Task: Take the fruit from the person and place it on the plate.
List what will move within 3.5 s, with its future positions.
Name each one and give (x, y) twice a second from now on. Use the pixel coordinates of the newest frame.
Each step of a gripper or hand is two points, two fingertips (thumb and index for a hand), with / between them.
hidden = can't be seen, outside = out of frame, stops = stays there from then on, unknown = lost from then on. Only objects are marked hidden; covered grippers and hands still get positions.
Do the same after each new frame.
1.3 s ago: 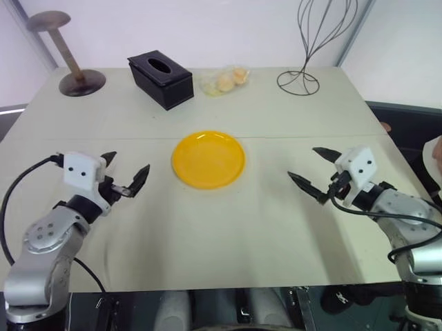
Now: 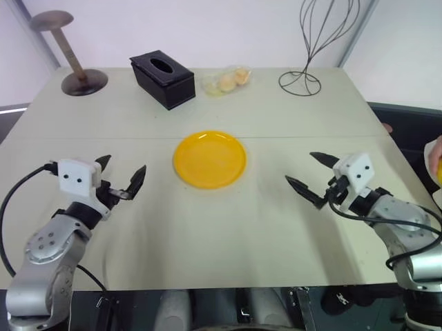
yellow banana: (440, 172) (310, 91) (253, 61) (263, 69) (267, 66) (260, 86) (253, 106) (222, 135)
left gripper: (111, 154)/(146, 165) (111, 156)/(146, 165) (116, 153)/(150, 163) (140, 121)/(175, 144) (171, 131)/(200, 157) (162, 135)/(191, 158) (153, 139)/(183, 158) (134, 166)/(164, 179)
right gripper: (309, 153)/(285, 175) (309, 150)/(285, 172) (299, 134)/(275, 151) (276, 101)/(254, 113) (264, 90)/(242, 102) (260, 110)/(241, 120) (256, 130)/(240, 139) (227, 151)/(213, 162)
human hand: (439, 162)/(433, 173) (317, 63)/(303, 67) (262, 27)/(247, 34) (270, 43)/(254, 48) (275, 39)/(259, 46) (329, 71)/(316, 74) (383, 103)/(373, 102) outside

